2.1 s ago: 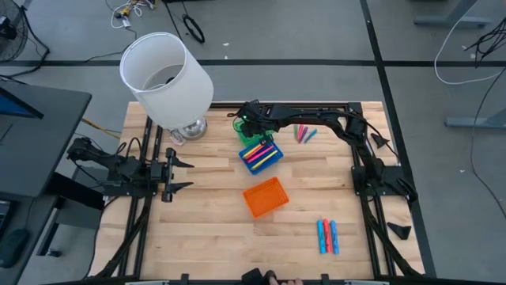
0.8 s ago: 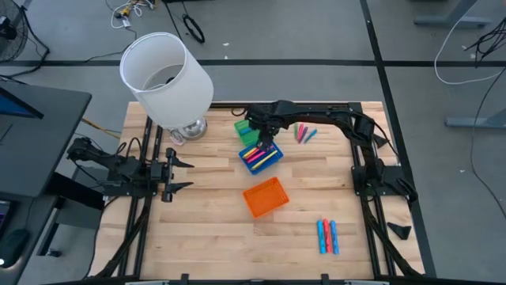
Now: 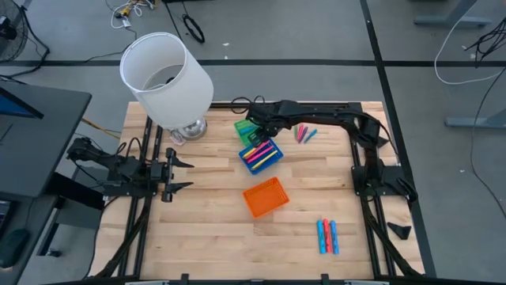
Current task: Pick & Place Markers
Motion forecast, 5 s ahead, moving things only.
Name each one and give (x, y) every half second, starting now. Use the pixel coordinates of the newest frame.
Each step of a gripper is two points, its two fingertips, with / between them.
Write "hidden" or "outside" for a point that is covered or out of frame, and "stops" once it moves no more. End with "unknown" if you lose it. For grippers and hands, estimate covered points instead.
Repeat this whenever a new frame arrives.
right gripper: (263, 133)/(267, 127) (261, 150)/(266, 144) (263, 171)/(269, 167) (281, 196)/(288, 192) (295, 210)/(302, 208) (307, 226)/(315, 225) (313, 232)/(320, 230) (317, 235)/(324, 233) (319, 235)/(326, 233) stops

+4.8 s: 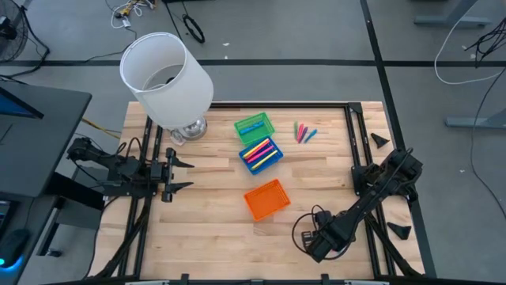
right gripper: (320, 235)/(325, 234) (321, 225)/(325, 223) (321, 215)/(324, 211) (319, 205)/(321, 201) (313, 190)/(313, 185) (299, 171)/(298, 167) (275, 152)/(273, 148) (255, 134)/(252, 130) (250, 128)/(248, 124) (252, 130)/(249, 126) (253, 132)/(251, 127)

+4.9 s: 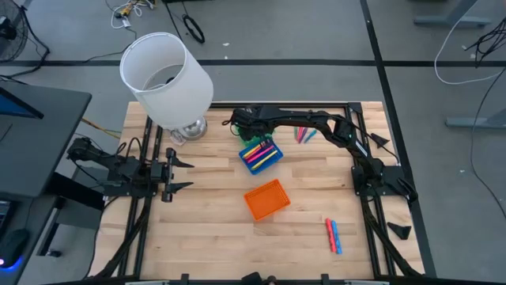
right gripper: (253, 132)/(251, 127) (255, 129)/(255, 124) (257, 127)/(259, 121) (269, 134)/(272, 128) (294, 156)/(298, 151) (323, 196)/(330, 192) (342, 224)/(349, 223) (347, 232)/(354, 231) (341, 234)/(348, 232) (336, 236)/(343, 235) (333, 239)/(339, 237)

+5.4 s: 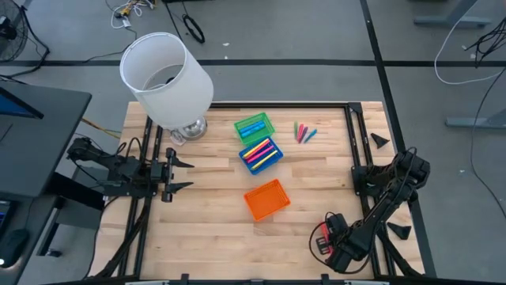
right gripper: (333, 239)/(338, 237) (334, 239)/(338, 237) (337, 237)/(342, 235) (339, 236)/(342, 232) (336, 233)/(338, 228) (328, 226)/(328, 221) (311, 204)/(310, 199) (292, 175)/(291, 170) (274, 151)/(272, 146) (259, 134)/(257, 129) (253, 128)/(251, 123)

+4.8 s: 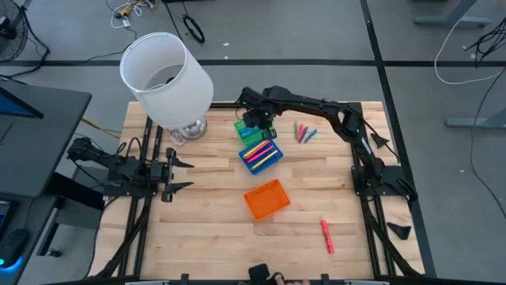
right gripper: (254, 127)/(251, 123) (253, 128)/(251, 123) (254, 133)/(251, 129) (254, 135)/(251, 130) (255, 133)/(253, 127) (260, 134)/(261, 128) (264, 135)/(268, 130) (286, 166)/(291, 162) (309, 197)/(315, 194) (323, 217)/(331, 215) (333, 231)/(342, 229)

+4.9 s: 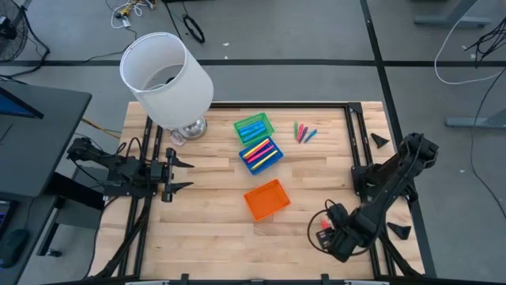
red marker: (327, 236) (327, 236) (327, 236) hidden hidden hidden hidden hidden (317, 222) (301, 194) (285, 166)
right gripper: (334, 231)/(342, 229) (330, 233)/(339, 230) (326, 236)/(334, 232) (324, 239)/(331, 236) (324, 240)/(329, 237) (325, 239)/(330, 236) (327, 236)/(330, 233) (327, 232)/(328, 227) (321, 223)/(319, 218) (304, 195)/(302, 191) (288, 167)/(285, 163)

